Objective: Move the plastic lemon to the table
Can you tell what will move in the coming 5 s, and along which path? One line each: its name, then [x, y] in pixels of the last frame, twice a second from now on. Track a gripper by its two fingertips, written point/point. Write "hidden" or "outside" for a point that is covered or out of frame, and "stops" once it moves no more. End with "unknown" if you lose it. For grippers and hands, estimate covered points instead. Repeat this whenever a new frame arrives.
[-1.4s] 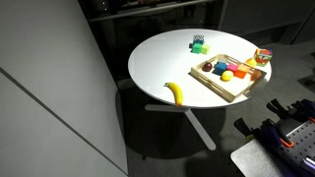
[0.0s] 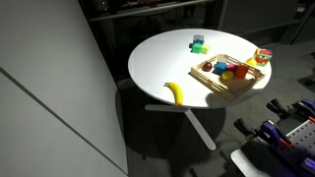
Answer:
black robot gripper: [297, 19]/[313, 17] [274, 34]/[291, 32] [264, 43]/[281, 40] [262, 44]/[280, 41] [255, 55]/[273, 52] [242, 62]/[260, 59] [230, 67]/[250, 64] [225, 71]/[245, 68] [222, 73]/[242, 71] [220, 75]/[239, 74] [224, 75]/[236, 74]

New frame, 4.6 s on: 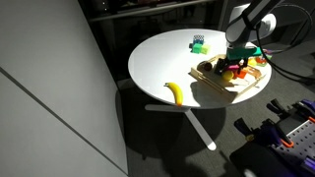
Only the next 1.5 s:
yellow plastic lemon: [227, 76] [230, 74] [230, 71] [227, 68]
black robot gripper: [220, 75]/[238, 74] [224, 75]/[236, 73] [224, 71]/[236, 70] [221, 68]/[233, 66]

